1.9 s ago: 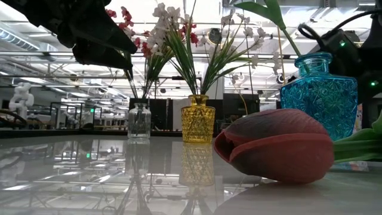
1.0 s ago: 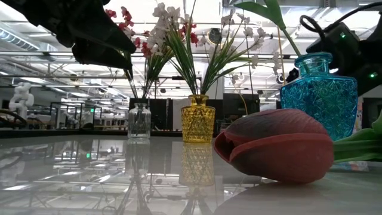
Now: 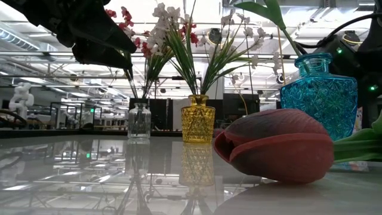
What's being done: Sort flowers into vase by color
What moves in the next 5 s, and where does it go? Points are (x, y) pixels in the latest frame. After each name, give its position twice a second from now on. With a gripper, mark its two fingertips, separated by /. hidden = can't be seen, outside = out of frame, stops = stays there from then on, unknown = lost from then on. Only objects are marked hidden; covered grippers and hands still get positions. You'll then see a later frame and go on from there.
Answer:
robot's left gripper: (132, 66)/(135, 50) (131, 64)/(133, 48) (134, 59)/(137, 40) (152, 18)/outside outside outside outside outside outside outside outside
robot's right gripper: (282, 144)/(283, 144) (290, 134)/(290, 134) (289, 99)/(289, 99) (290, 31)/(290, 31) outside outside outside outside outside outside outside

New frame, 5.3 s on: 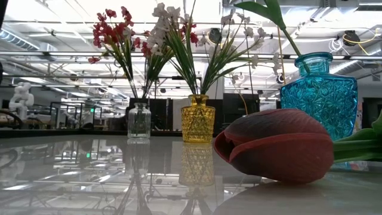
tulip stem with forked green leaves: hidden hidden hidden hidden hidden hidden hidden (309, 17) (312, 25) (311, 31) (307, 35)
robot's left gripper: outside outside outside outside outside outside outside outside (162, 6)/outside (174, 6)/outside (175, 15)/outside

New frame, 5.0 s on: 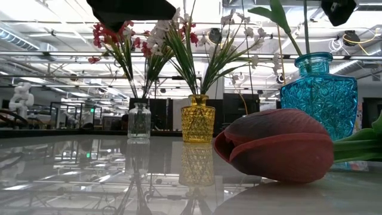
dark red tulip: (301, 146) (301, 146) (301, 146) (301, 146) (301, 146) (301, 146) (301, 146) (295, 145) (281, 145) (269, 144) (269, 144)
tulip stem with forked green leaves: (307, 35) (315, 38) (319, 40) (320, 41) (321, 41) (322, 42) hidden hidden hidden (319, 43) (319, 43)
robot's left gripper: (175, 15)/outside (174, 17)/outside (190, 48)/(191, 8) (238, 34)/outside (279, 60)/outside (279, 61)/outside (308, 90)/(381, 35) (299, 136)/(359, 116) (233, 80)/(253, 65) (228, 58)/(245, 28) (227, 60)/(244, 37)
robot's right gripper: outside (307, 2)/(302, 14) outside/(318, 4) outside outside outside outside/(346, 24) outside/(353, 33) outside/(355, 26) outside outside/(379, 103)

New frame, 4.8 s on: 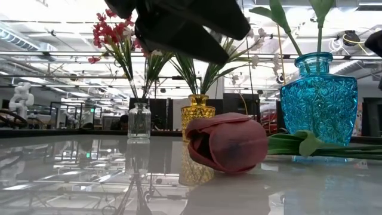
dark red tulip: (269, 144) (269, 144) (269, 144) (268, 144) (267, 145) (249, 143) (239, 141) (237, 137) (220, 128) (223, 126) (230, 130)
tulip stem with forked green leaves: (319, 43) (319, 43) (319, 43) (319, 43) (319, 43) (317, 44) (311, 46) (305, 48) stops
tulip stem with broad green leaves: (289, 35) (289, 35) (289, 35) (289, 35) (289, 35) (288, 37) (285, 39) (281, 41) stops
blue glass vase: (319, 107) (319, 107) (319, 107) (319, 107) (319, 107) (316, 107) (311, 107) (306, 107) stops
bunch of thin dark green stems: (334, 153) (334, 153) (334, 153) (334, 153) (334, 153) (330, 151) (325, 150) stops
robot's left gripper: (226, 60)/(243, 36) (232, 55)/(248, 29) (234, 53)/(249, 28) (237, 50)/(253, 22) (237, 50)/(253, 22) (237, 50)/(253, 22) (236, 51)/(253, 23) (236, 54)/(253, 32) outside outside (179, 24)/(183, 2)
robot's right gripper: outside outside/(373, 118) outside/(367, 141) outside (373, 143)/(355, 139) (381, 155)/(371, 154) outside outside outside outside outside

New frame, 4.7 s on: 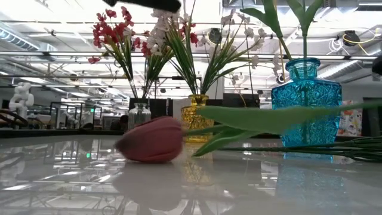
dark red tulip: (230, 127) (230, 132) (230, 137) (230, 138) (228, 139) (227, 140) hidden hidden hidden hidden hidden
robot's left gripper: (180, 8)/outside (178, 23)/outside (178, 22)/outside (178, 22)/outside (178, 22)/outside (178, 22)/(182, 1) outside outside outside outside outside
robot's right gripper: outside outside outside outside/(369, 123) outside outside outside outside outside outside outside

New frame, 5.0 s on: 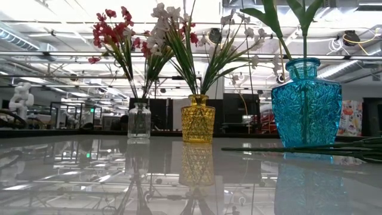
dark red tulip: hidden hidden hidden hidden hidden hidden (309, 21) (305, 26) (299, 32) (300, 40) (302, 47)

